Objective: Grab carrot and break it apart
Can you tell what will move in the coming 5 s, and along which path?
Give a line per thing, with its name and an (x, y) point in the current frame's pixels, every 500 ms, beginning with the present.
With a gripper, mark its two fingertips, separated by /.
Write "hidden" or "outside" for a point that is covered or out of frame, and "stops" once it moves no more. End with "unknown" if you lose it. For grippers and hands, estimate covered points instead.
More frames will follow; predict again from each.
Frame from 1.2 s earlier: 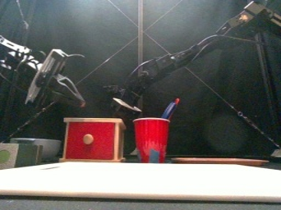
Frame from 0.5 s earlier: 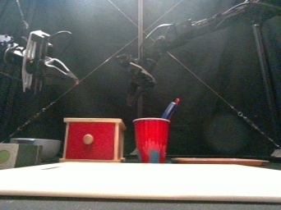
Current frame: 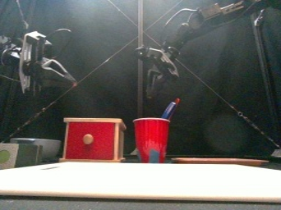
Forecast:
red plastic knife: (163, 128) (163, 128) (163, 128) (163, 128) (163, 123) (163, 109) (161, 87) (153, 76) (141, 74) (137, 74) (135, 74)
left gripper: (76, 84)/(74, 85) (74, 87)/(72, 89) (72, 90)/(71, 91) (72, 91)/(70, 92) (72, 92)/(70, 93) (72, 92)/(70, 93) (72, 92)/(70, 93) (72, 88)/(70, 90) (77, 74)/(75, 78) (91, 71)/(88, 80) (103, 74)/(101, 86)
right gripper: (151, 98)/(148, 95) (172, 100)/(164, 93) (177, 108)/(169, 101) (175, 106)/(170, 103) (172, 100)/(169, 98) (172, 85)/(170, 84) (175, 63)/(174, 62) (173, 52)/(173, 52) (168, 48)/(169, 50) (166, 48)/(167, 50) (164, 48)/(166, 50)

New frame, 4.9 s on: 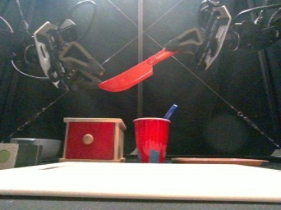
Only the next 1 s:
red plastic knife: (136, 73) (134, 76) (133, 78)
left gripper: (103, 72)/(101, 85) (106, 81)/(103, 88) (110, 89)/(106, 91)

